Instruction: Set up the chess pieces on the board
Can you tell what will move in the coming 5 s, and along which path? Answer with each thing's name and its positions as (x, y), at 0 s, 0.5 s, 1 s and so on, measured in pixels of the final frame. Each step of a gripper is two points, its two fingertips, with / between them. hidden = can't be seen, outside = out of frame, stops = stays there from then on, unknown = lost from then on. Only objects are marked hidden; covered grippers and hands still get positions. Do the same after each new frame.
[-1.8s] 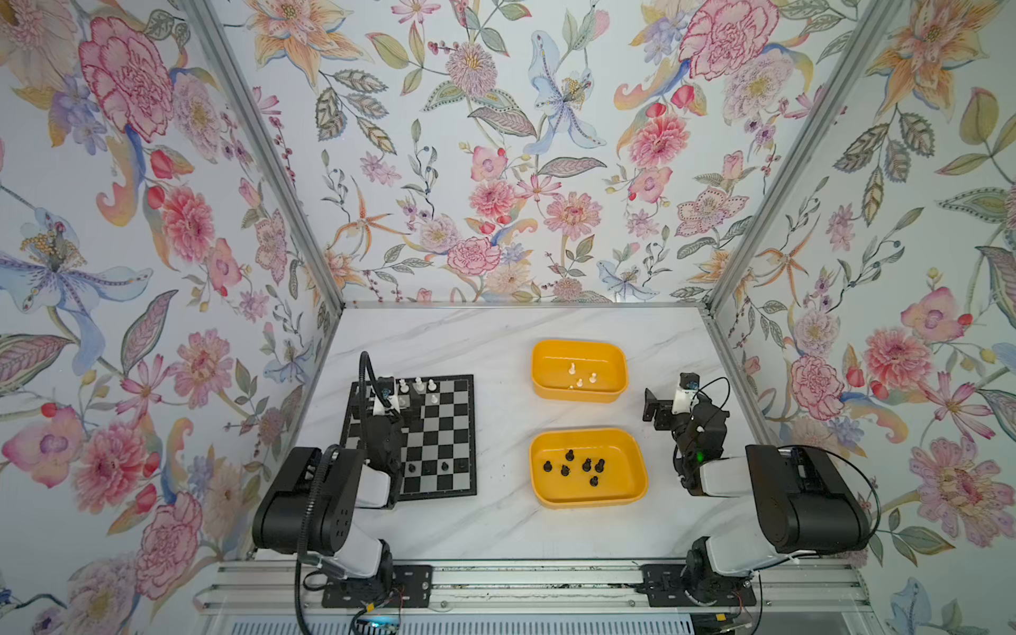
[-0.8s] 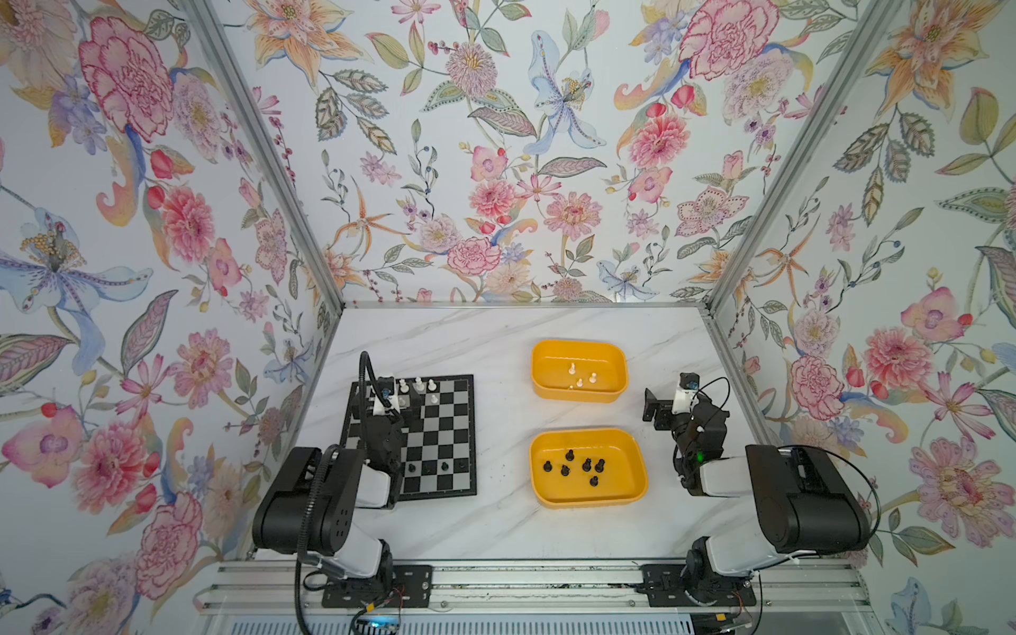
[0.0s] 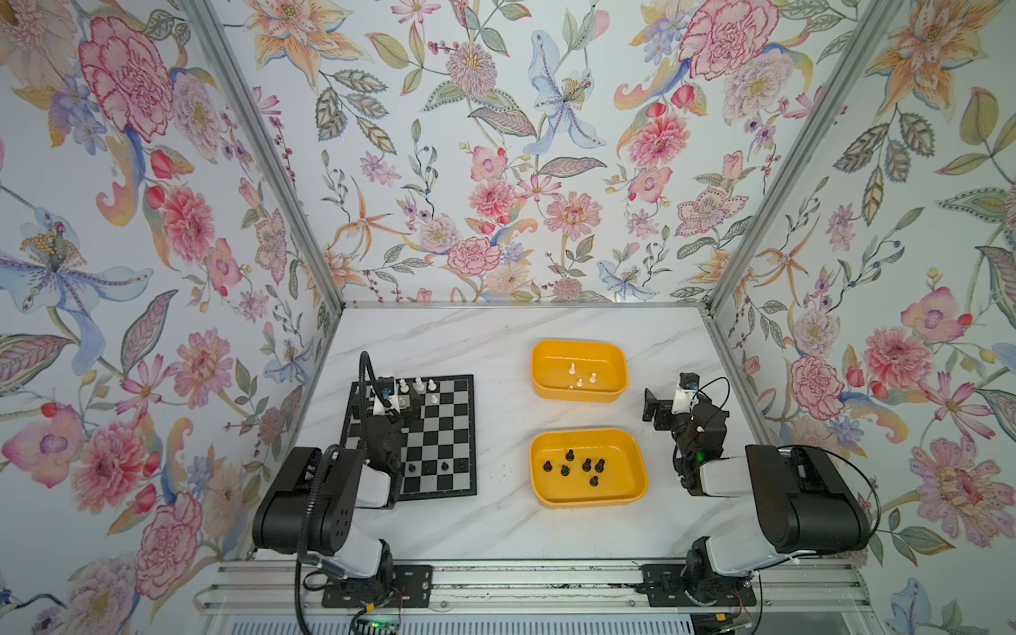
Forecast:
chessboard: (408, 438) (408, 438) (408, 438) (408, 438) (408, 438) (408, 438) (408, 438) (408, 438) (414, 438) (430, 439) (451, 442)
robot's left gripper: (366, 385)/(409, 384) (366, 385)/(409, 384) (349, 351)/(395, 347) (310, 352)/(324, 345) (305, 408)/(316, 398) (312, 430)/(323, 419) (315, 440)/(326, 430) (325, 440)/(334, 431) (338, 426)/(344, 419) (356, 421)/(362, 415) (377, 422)/(383, 416)
robot's right gripper: (647, 391)/(686, 391) (660, 359)/(701, 366) (652, 361)/(696, 364) (626, 345)/(670, 343) (620, 351)/(663, 348) (615, 366)/(656, 365) (614, 376)/(654, 376) stops

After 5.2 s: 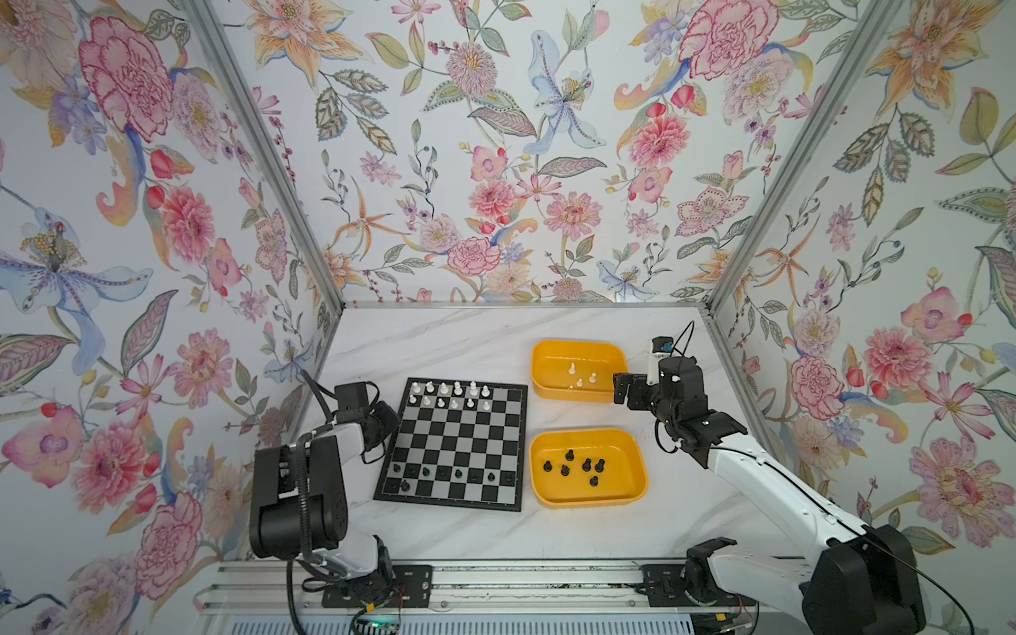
chessboard: (459, 443) (477, 446) (488, 447) stops
yellow tray with white pieces: (579, 368) (591, 367) (599, 365) stops
yellow tray with black pieces: (587, 467) (602, 468) (615, 471) stops
black chess piece: (570, 456) (583, 457) (596, 459) stops
black chess piece: (587, 465) (601, 468) (612, 470) stops
robot's left gripper: (388, 424)/(394, 418) (407, 431)/(412, 426) (419, 440)/(423, 435) (409, 432)/(425, 418) (403, 379)/(440, 371) (449, 361)/(486, 374) (470, 360)/(505, 379) (506, 358)/(537, 385) (558, 384)/(586, 417) (565, 419)/(590, 451) (474, 375)/(517, 390)
robot's right gripper: (615, 376)/(654, 378) (614, 381)/(654, 382) (617, 393)/(658, 394) (617, 418)/(659, 420) (624, 428)/(656, 433) (629, 439)/(653, 445) (632, 460)/(655, 467) (625, 454)/(667, 468) (649, 449)/(695, 464) (659, 461)/(705, 479) (658, 472)/(675, 478)

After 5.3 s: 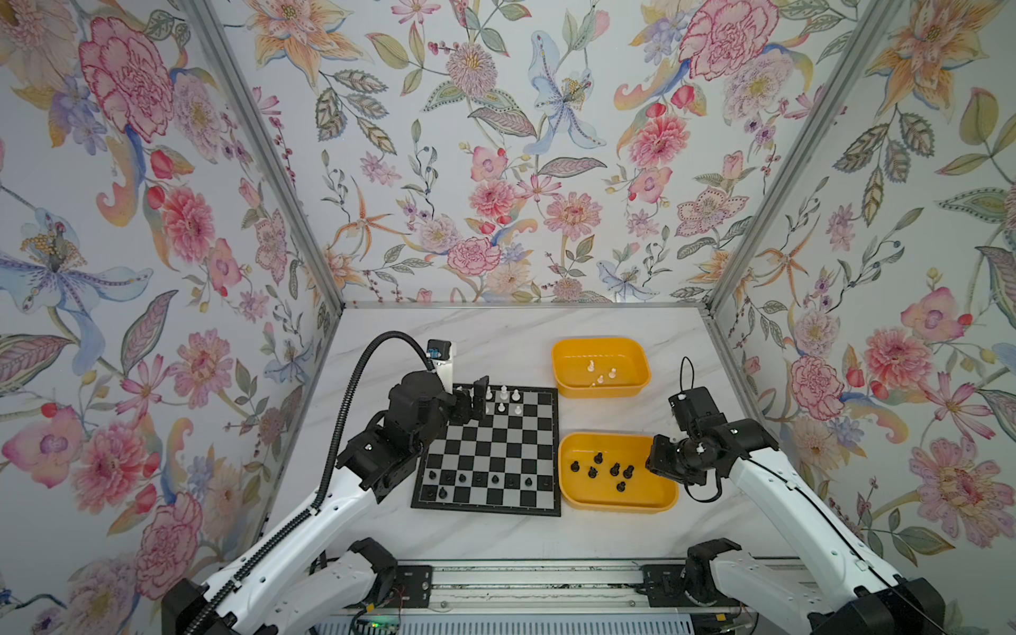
robot's left gripper: (443, 371)/(488, 380) (447, 375)/(490, 385) (440, 380)/(482, 389) (436, 381)/(479, 389) (438, 382)/(480, 391) (437, 389)/(479, 397) (437, 390)/(479, 397) (432, 391)/(474, 399) (423, 389)/(464, 394) (417, 392)/(459, 396) (411, 393)/(452, 395)
robot's right gripper: (646, 465)/(662, 470) (629, 460)/(645, 465) (616, 450)/(630, 453) (624, 457)/(637, 460) (626, 456)/(639, 459) (611, 452)/(625, 454) (600, 448)/(611, 448) (595, 451)/(605, 452) stops

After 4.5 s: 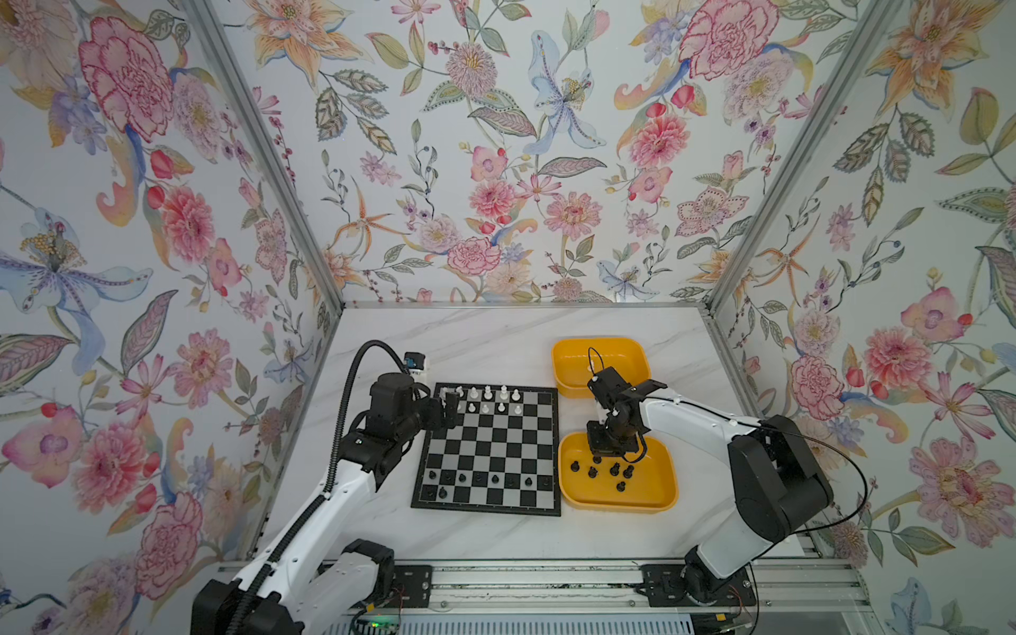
black chess piece: (599, 459) (595, 449) (576, 445) (530, 454) (488, 472) (468, 487) (463, 491) stops
robot's left gripper: (417, 392)/(458, 396) (411, 393)/(452, 395) (383, 412)/(426, 405) (357, 430)/(394, 409) (350, 430)/(385, 408) (345, 434)/(378, 409) (344, 435)/(376, 409) (343, 435)/(375, 409) (343, 435)/(374, 409) (344, 435)/(375, 409) (349, 430)/(381, 405)
robot's right gripper: (595, 454)/(600, 454) (596, 450)/(599, 450) (573, 430)/(576, 429) (530, 444)/(533, 442) (487, 466)/(490, 464) (469, 478)/(472, 477) (462, 488)/(465, 486) (459, 489)/(462, 487) (457, 493)/(464, 488) (452, 489)/(464, 480) (460, 468)/(475, 456)

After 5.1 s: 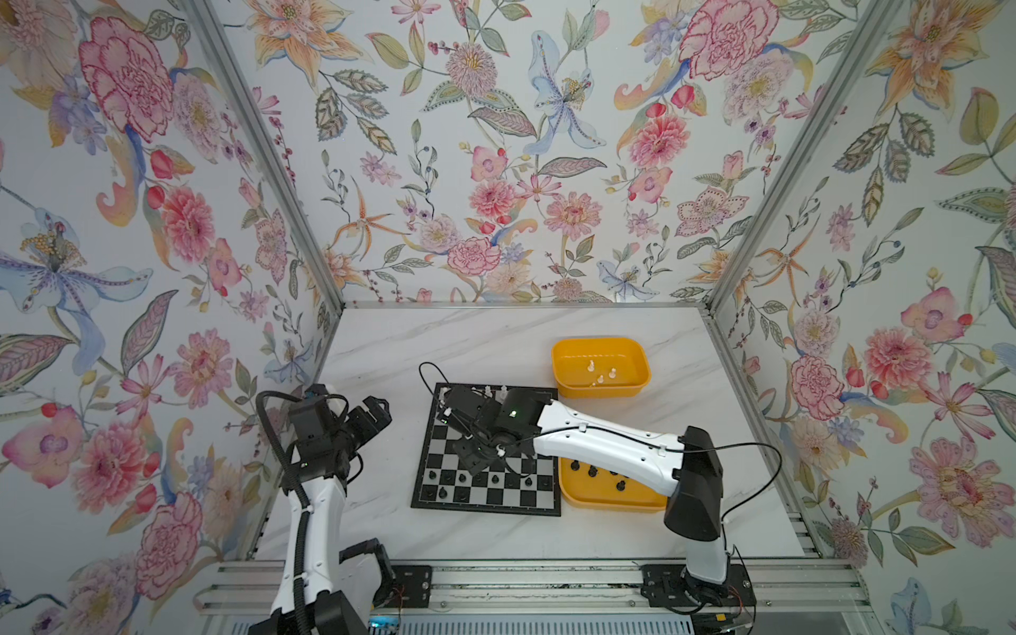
black chess piece: hidden (614, 470) (614, 470) (614, 470) (614, 470) (614, 470) (614, 470) (612, 465) (597, 451) (555, 454) (508, 472)
robot's left gripper: (356, 427)/(387, 403) (426, 402)/(459, 395) (502, 401)/(534, 419) (504, 407)/(536, 428) (500, 413)/(532, 434) (499, 412)/(531, 433) (499, 411)/(531, 432) (497, 411)/(529, 432) (447, 405)/(483, 415) (432, 413)/(469, 420) (416, 417)/(453, 417)
robot's right gripper: (466, 457)/(483, 445) (581, 443)/(598, 440) (616, 450)/(630, 450) (610, 456)/(621, 456) (610, 464)/(620, 464) (611, 465)/(621, 465) (610, 465)/(619, 465) (612, 463)/(617, 462) (604, 441)/(608, 440) (548, 448)/(553, 447) (504, 469)/(509, 466)

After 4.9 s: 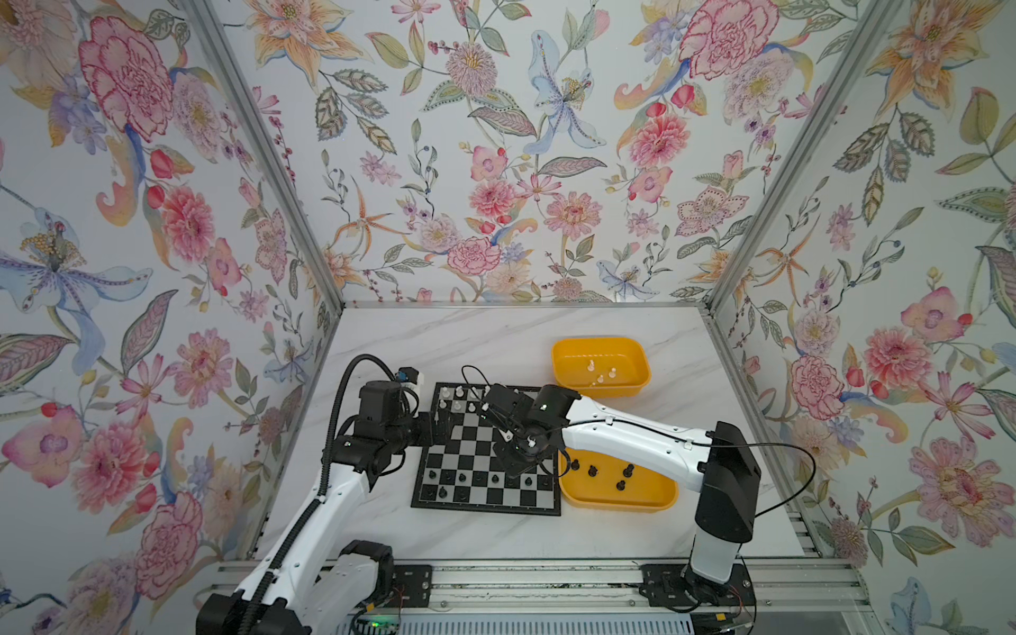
black chess piece: (511, 470) (495, 479) (479, 489) stops
robot's left gripper: (419, 418)/(456, 418) (402, 419)/(438, 413) (394, 417)/(431, 410) (394, 415)/(430, 408) (395, 417)/(431, 409) (396, 417)/(431, 409) (395, 409)/(430, 402) (477, 393)/(511, 407) (508, 394)/(541, 412) (505, 384)/(539, 403) (501, 383)/(537, 402)
robot's right gripper: (512, 465)/(516, 463) (486, 479)/(490, 476) (478, 484)/(482, 481) (477, 492)/(480, 488) (475, 494)/(482, 489) (473, 493)/(485, 483) (497, 425)/(513, 417) (599, 440)/(614, 437) (625, 456)/(638, 456) (625, 463)/(636, 463) (626, 465)/(635, 465)

